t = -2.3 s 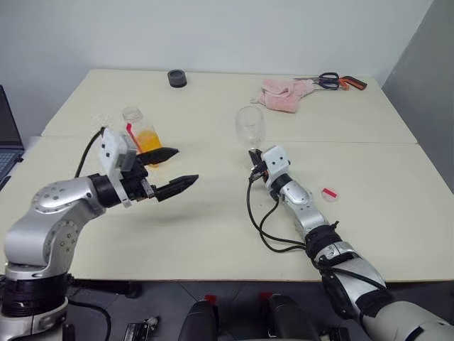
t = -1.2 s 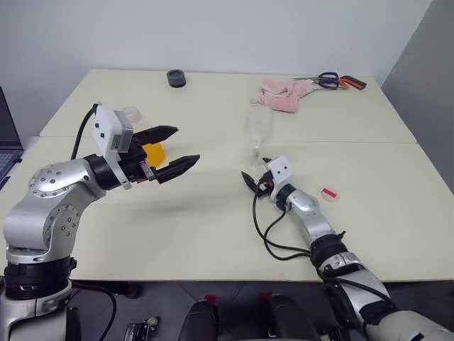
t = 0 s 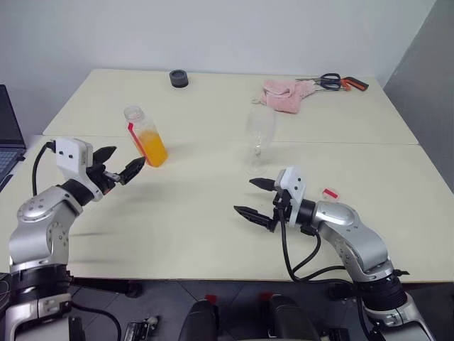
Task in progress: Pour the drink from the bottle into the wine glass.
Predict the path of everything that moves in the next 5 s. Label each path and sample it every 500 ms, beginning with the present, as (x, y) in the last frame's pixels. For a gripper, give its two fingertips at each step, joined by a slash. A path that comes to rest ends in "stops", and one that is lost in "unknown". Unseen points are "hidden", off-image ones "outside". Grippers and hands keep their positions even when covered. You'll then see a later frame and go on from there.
clear bottle of orange drink: (145, 138) (145, 138) (145, 138) (145, 138) (151, 136) (177, 122) (216, 96) (224, 91) (230, 86) (233, 83) (233, 82)
left gripper: (116, 147)/(145, 158) (119, 135)/(148, 146) (124, 126)/(152, 137) (131, 125)/(155, 133) (141, 126)/(159, 131) (168, 113)/(186, 120) (210, 89)/(227, 99) (219, 89)/(233, 85) (227, 89)/(237, 72) (230, 87)/(241, 72) (231, 88)/(243, 73)
right gripper: (233, 207)/(249, 180) (229, 206)/(244, 178) (226, 204)/(242, 176) (226, 202)/(242, 175) (228, 197)/(244, 170) (239, 181)/(258, 155) (258, 157)/(283, 135) (265, 152)/(290, 132) (272, 150)/(298, 131) (278, 154)/(303, 133) (280, 157)/(305, 136)

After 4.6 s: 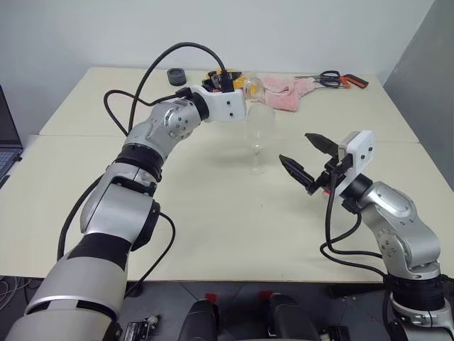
clear bottle of orange drink: (233, 83) (233, 82) (233, 81) (234, 80) (233, 77) (231, 75) stops
left gripper: (231, 87)/(242, 72) (232, 88)/(244, 73) (232, 87)/(245, 73) (233, 85)/(247, 71) (232, 83)/(246, 69) (231, 81)/(245, 67) (230, 81)/(244, 67) (230, 81)/(243, 68) (231, 78)/(244, 65) stops
right gripper: (279, 155)/(304, 134) (280, 157)/(306, 137) (280, 159)/(305, 139) (279, 162)/(304, 142) (278, 164)/(304, 143) (277, 162)/(303, 141) (283, 160)/(309, 138) (284, 162)/(309, 140) (284, 163)/(309, 141) stops

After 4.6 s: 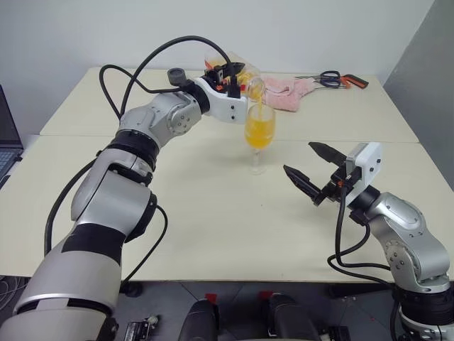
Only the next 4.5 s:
clear bottle of orange drink: (232, 72) (231, 72) (230, 71) (230, 71) (229, 71) (221, 79) (188, 109) (159, 133) (149, 141) (148, 141)
left gripper: (231, 77)/(245, 64) (230, 77)/(244, 64) (230, 77)/(243, 63) (229, 77)/(243, 63) (229, 76)/(242, 63) (219, 80)/(233, 67) (181, 106)/(198, 103) (148, 127)/(167, 127) (134, 137)/(162, 139) (131, 141)/(167, 145)
right gripper: (283, 165)/(309, 143) (283, 165)/(308, 143) (283, 165)/(308, 143) (282, 161)/(308, 139) (283, 155)/(310, 133) (278, 159)/(304, 135) (255, 180)/(274, 151) (239, 188)/(256, 157) (233, 186)/(249, 154) (235, 182)/(253, 151)

